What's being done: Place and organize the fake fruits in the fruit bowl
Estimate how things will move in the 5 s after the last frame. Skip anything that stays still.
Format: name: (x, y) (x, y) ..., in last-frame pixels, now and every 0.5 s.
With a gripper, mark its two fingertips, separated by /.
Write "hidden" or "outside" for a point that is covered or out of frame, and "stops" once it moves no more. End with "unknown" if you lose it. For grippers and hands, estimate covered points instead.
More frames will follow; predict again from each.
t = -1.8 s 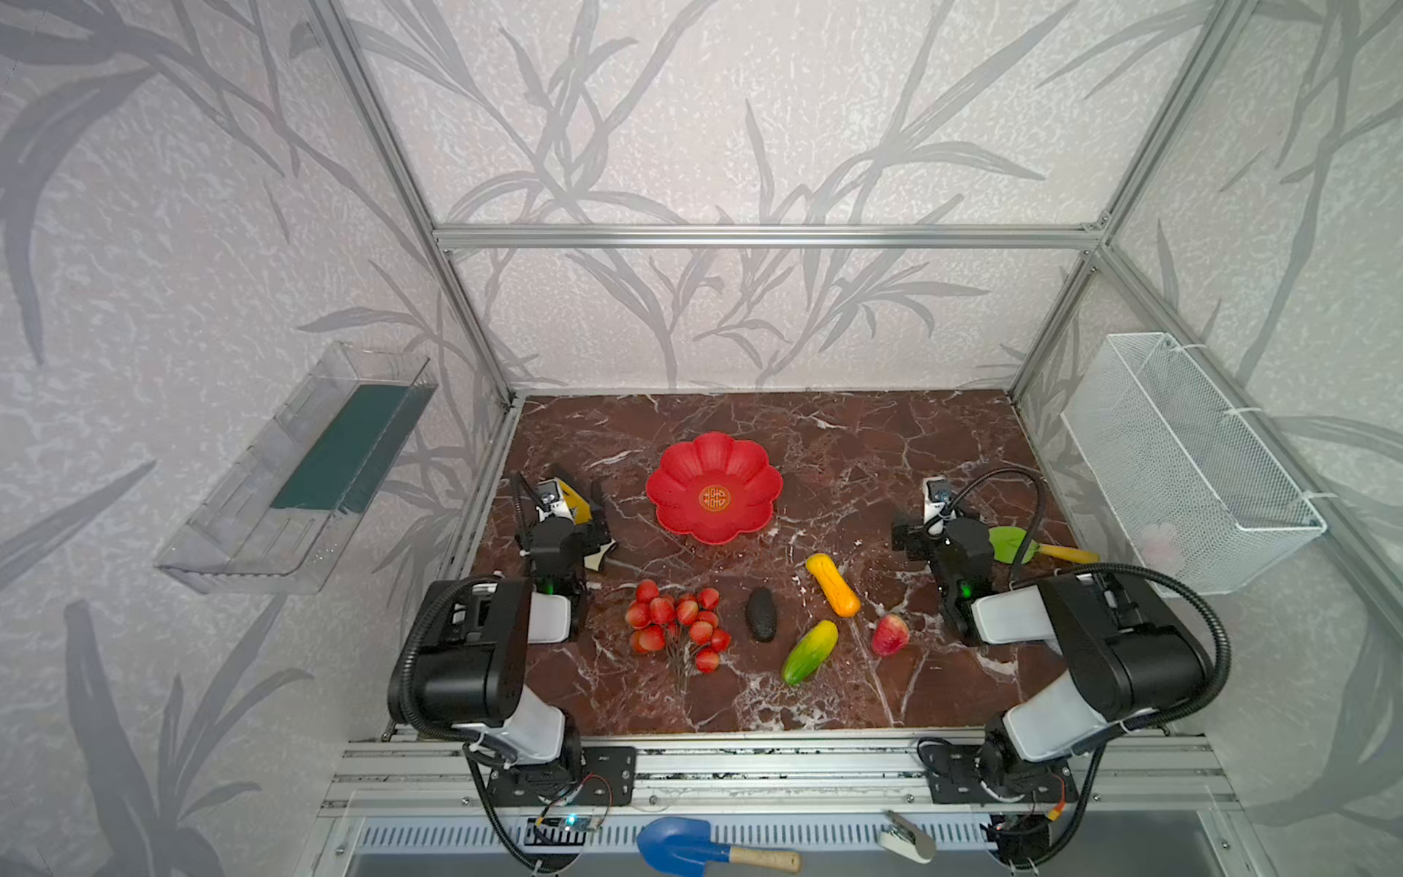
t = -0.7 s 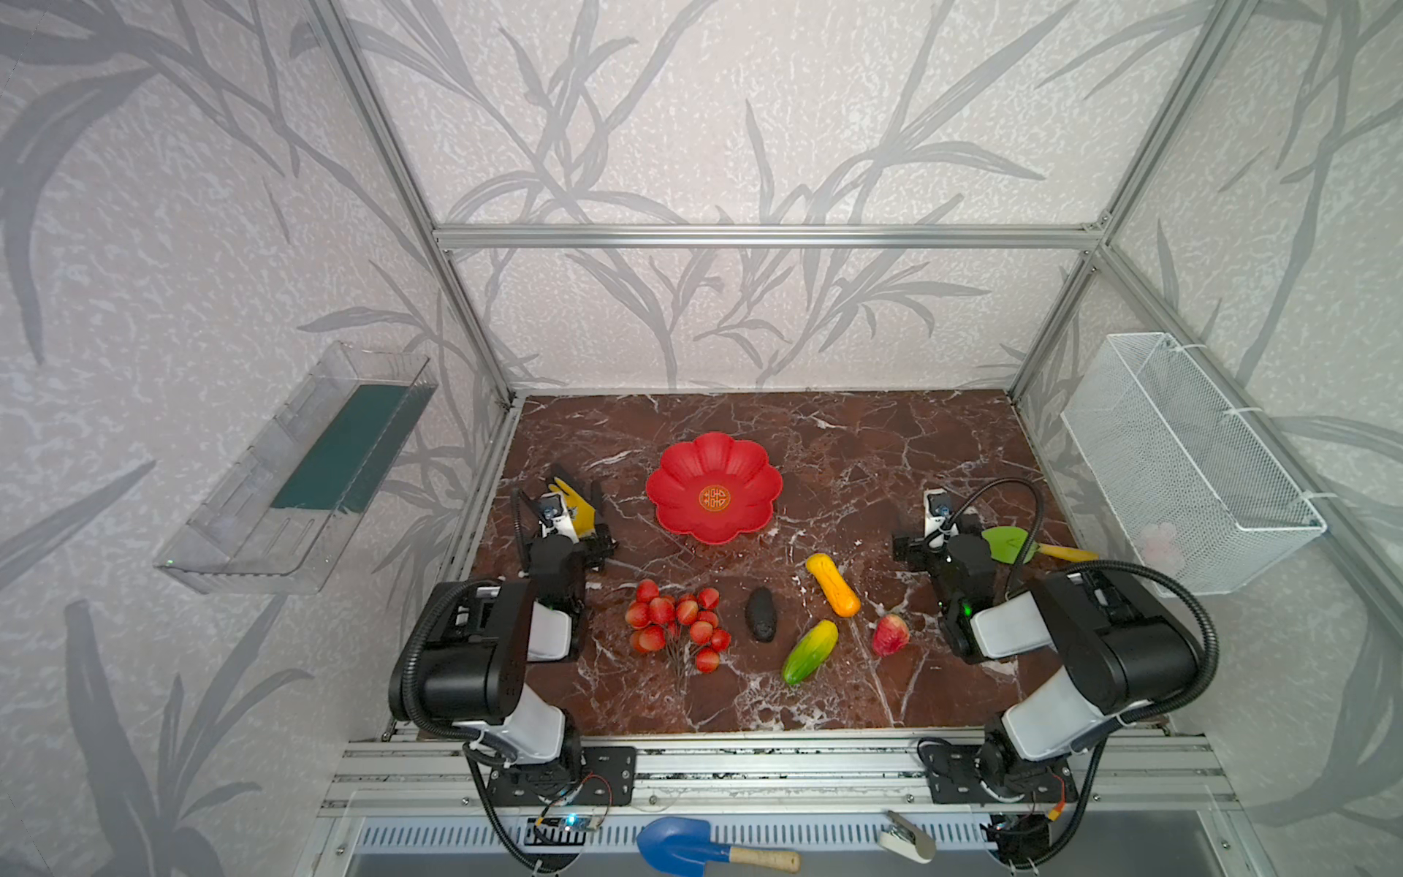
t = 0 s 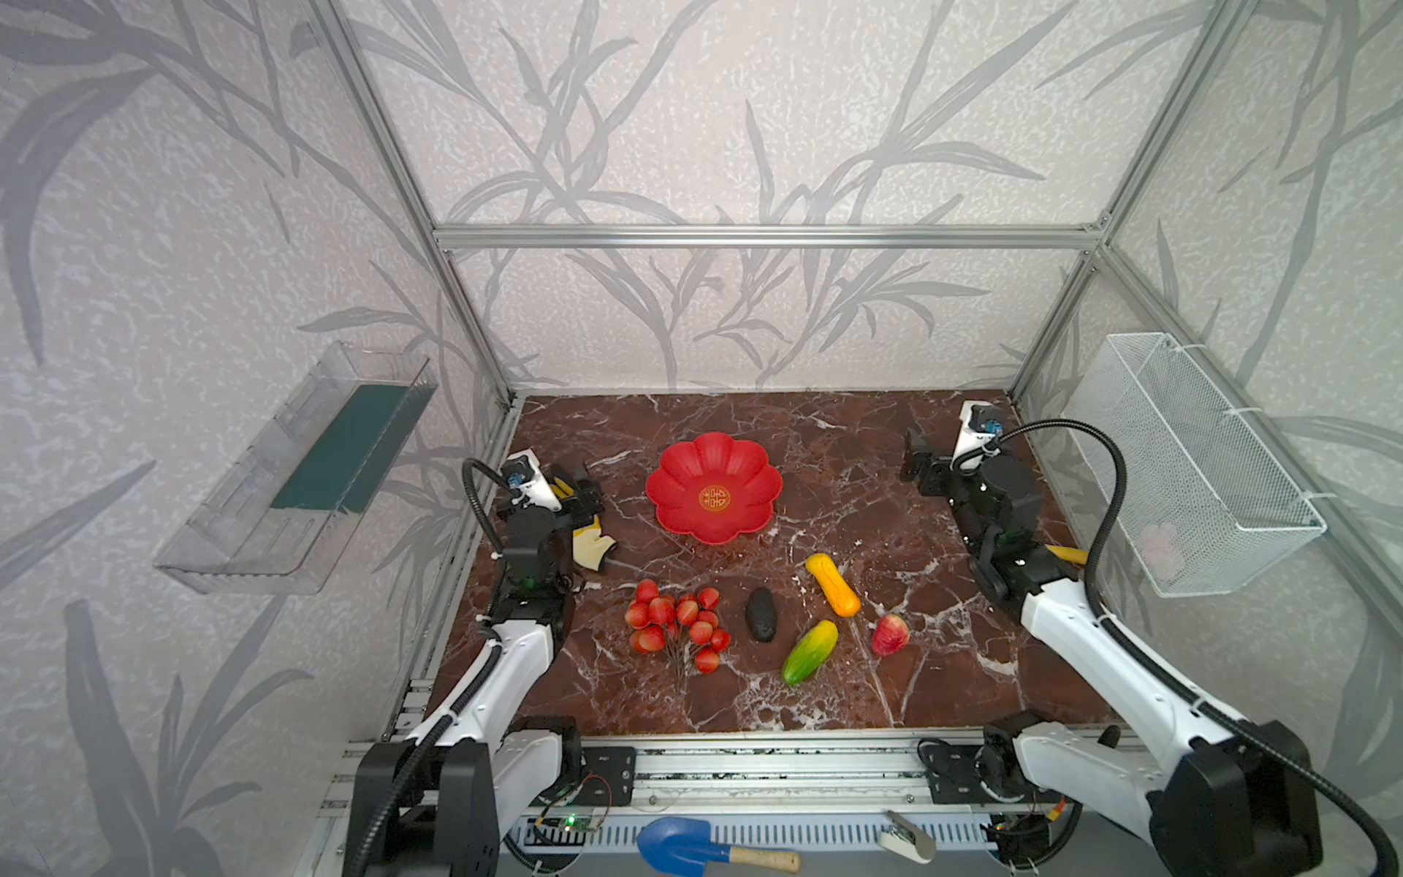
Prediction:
red apple: (890, 636) (890, 636) hidden (846, 546) hidden hidden (715, 500) stops
robot's left gripper: (526, 478)/(579, 462) (535, 504)/(581, 482) (533, 512)/(579, 488) (528, 519)/(572, 494) (528, 548)/(571, 521) (549, 571)/(587, 545) (622, 577)/(653, 562) (650, 633)/(681, 627) (669, 665)/(700, 662) (676, 666)/(698, 663) (685, 653)/(687, 652)
robot's right gripper: (905, 432)/(964, 432) (861, 599)/(911, 601) (861, 628)/(898, 633) (855, 579)/(877, 577) (739, 496)/(757, 488) (707, 500)/(729, 487) (718, 463)/(762, 443) (769, 489)/(814, 477) (781, 492)/(827, 483) stops

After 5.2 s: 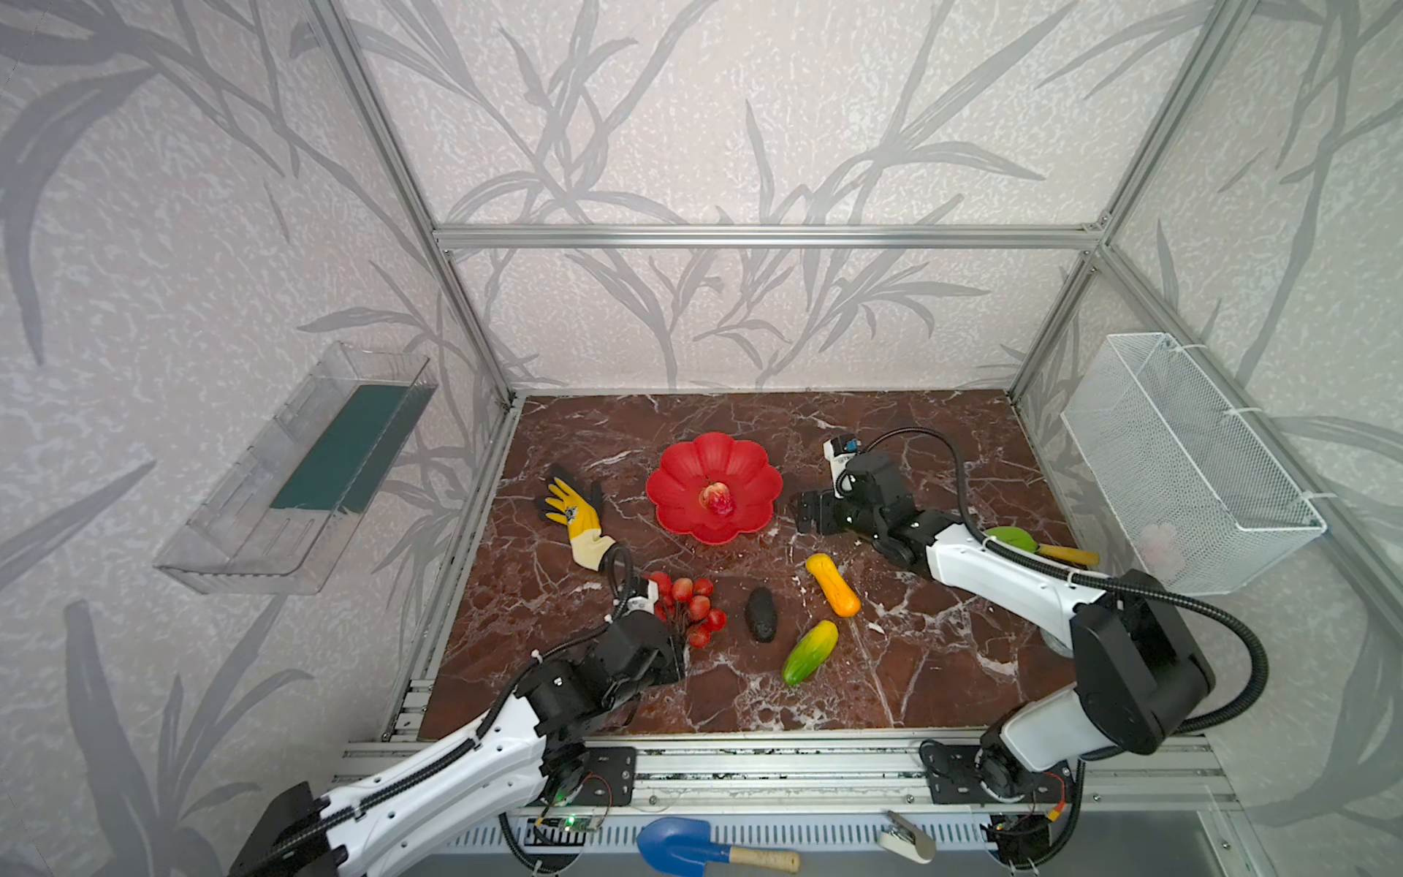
red apple: (717, 500) (717, 500) (717, 500) (736, 489) (741, 487) (741, 487) hidden hidden (743, 487) stops
bunch of red berries: (680, 605) (675, 546) (692, 482) stops
long yellow-orange fruit: (833, 583) (833, 583) (833, 583) (833, 583) (833, 583) (833, 576) (768, 522) (711, 506) (704, 516) stops
robot's left gripper: (684, 643)/(686, 642) (680, 582)/(681, 582) (697, 494)/(699, 494) (703, 501)/(705, 501) (683, 462)/(721, 456) (596, 521)/(645, 509) (579, 594)/(624, 574) (584, 611)/(628, 589) (588, 614)/(631, 592) (588, 613)/(629, 591) (605, 597)/(633, 582)
robot's right gripper: (789, 500)/(834, 493) (795, 502)/(840, 495) (814, 524)/(860, 516) (820, 539)/(866, 529) (811, 566)/(852, 556) (817, 583)/(836, 578) (759, 502)/(775, 491) (698, 519)/(709, 505) (696, 529)/(724, 497) (785, 503)/(823, 488) (801, 519)/(840, 508)

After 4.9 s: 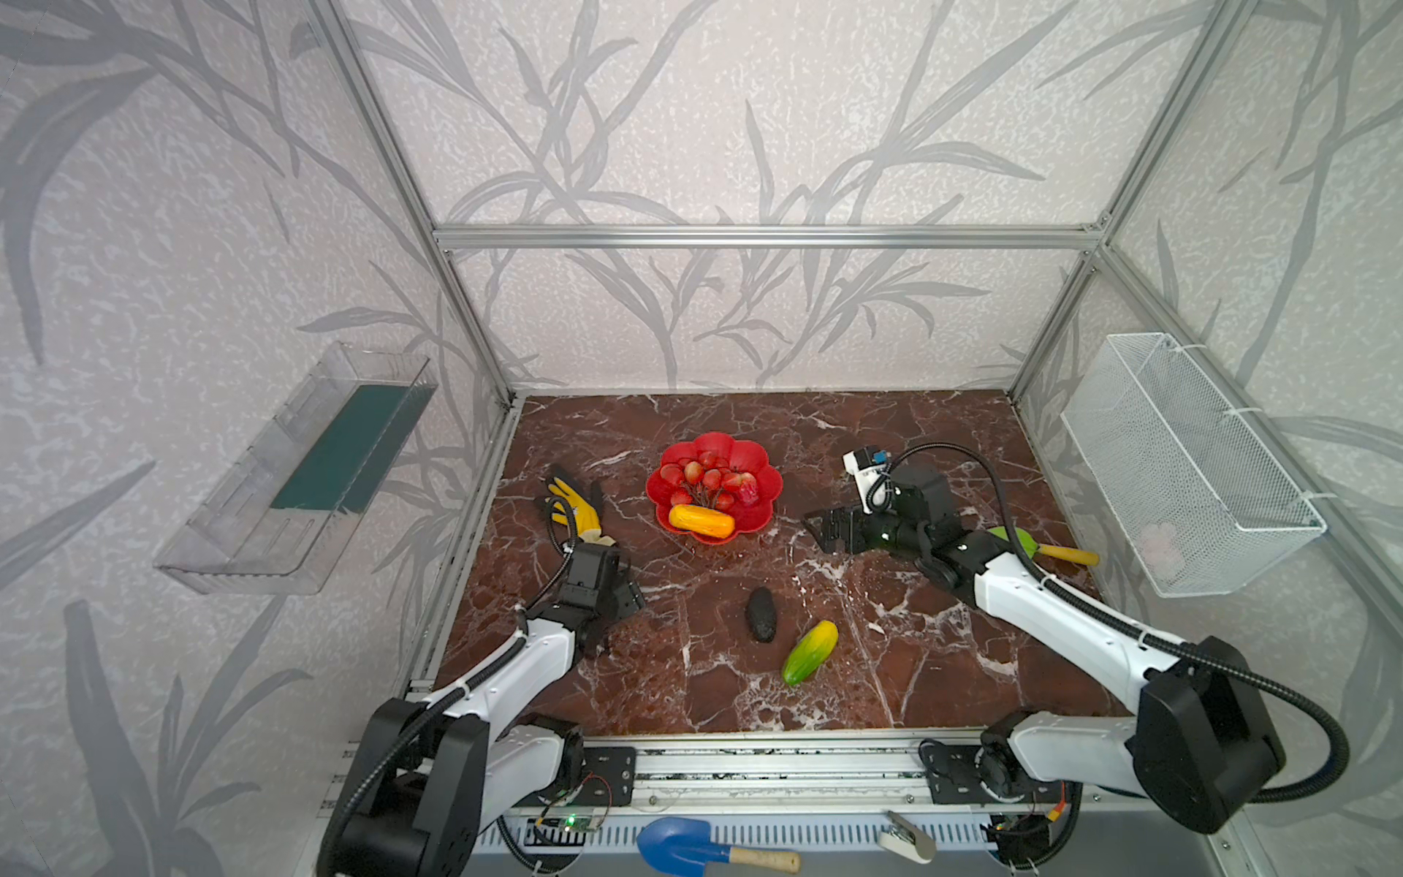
dark avocado: (761, 614) (761, 614) (761, 614) (761, 614) (761, 614) (761, 614) (753, 594) (726, 514) (717, 496) stops
robot's left gripper: (598, 605)/(633, 585) (629, 584)/(645, 575) (706, 502)/(723, 500) (739, 505)/(762, 502) (728, 451)/(759, 450) (615, 497)/(668, 494) (569, 528)/(622, 515) (559, 546)/(613, 530) (565, 556)/(616, 542) (670, 544)/(707, 546) (779, 594)/(813, 616)
robot's right gripper: (801, 519)/(839, 508) (800, 516)/(839, 507) (803, 536)/(841, 530) (822, 551)/(863, 544) (797, 580)/(836, 566) (741, 629)/(774, 610) (739, 608)/(757, 598) (703, 494)/(720, 484) (712, 505)/(747, 485) (817, 517)/(862, 509) (856, 530)/(901, 533)

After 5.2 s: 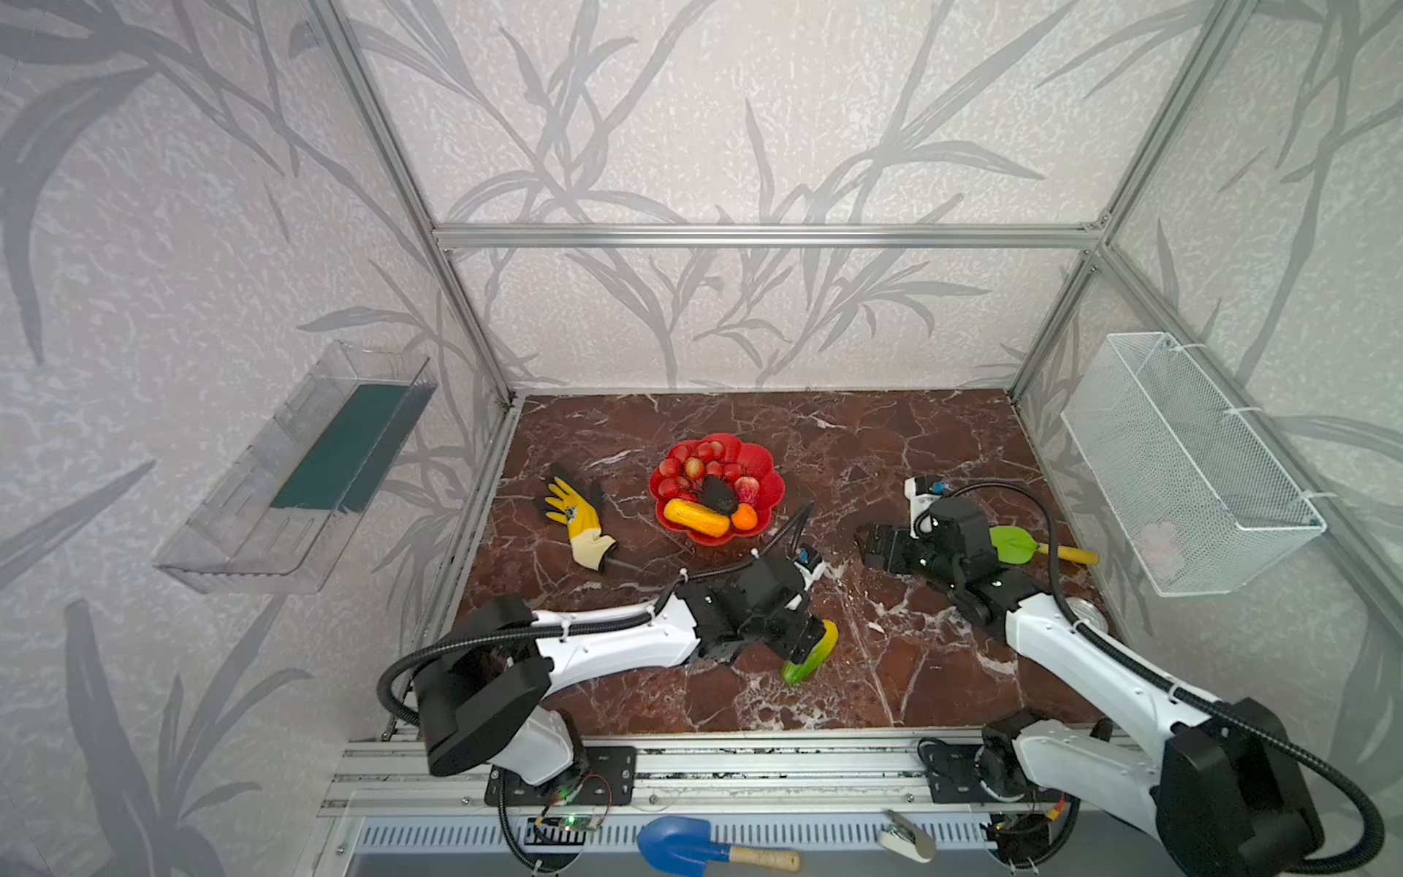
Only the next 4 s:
green-yellow mango: (811, 651) (809, 649) (791, 590) (771, 502) (765, 484) stops
robot's left gripper: (795, 609)/(828, 635) (804, 639)/(828, 662) (790, 583)/(807, 595) (761, 469)/(779, 475) (757, 477)/(786, 486) (703, 407)/(754, 419) (537, 540)/(596, 526) (531, 531)/(583, 516) (535, 523)/(587, 510)
robot's right gripper: (854, 531)/(899, 534) (859, 532)/(903, 536) (859, 532)/(903, 537) (859, 536)/(903, 541) (861, 538)/(905, 543) (865, 532)/(911, 533) (886, 530)/(939, 523) (899, 523)/(951, 516) (893, 513)/(943, 504)

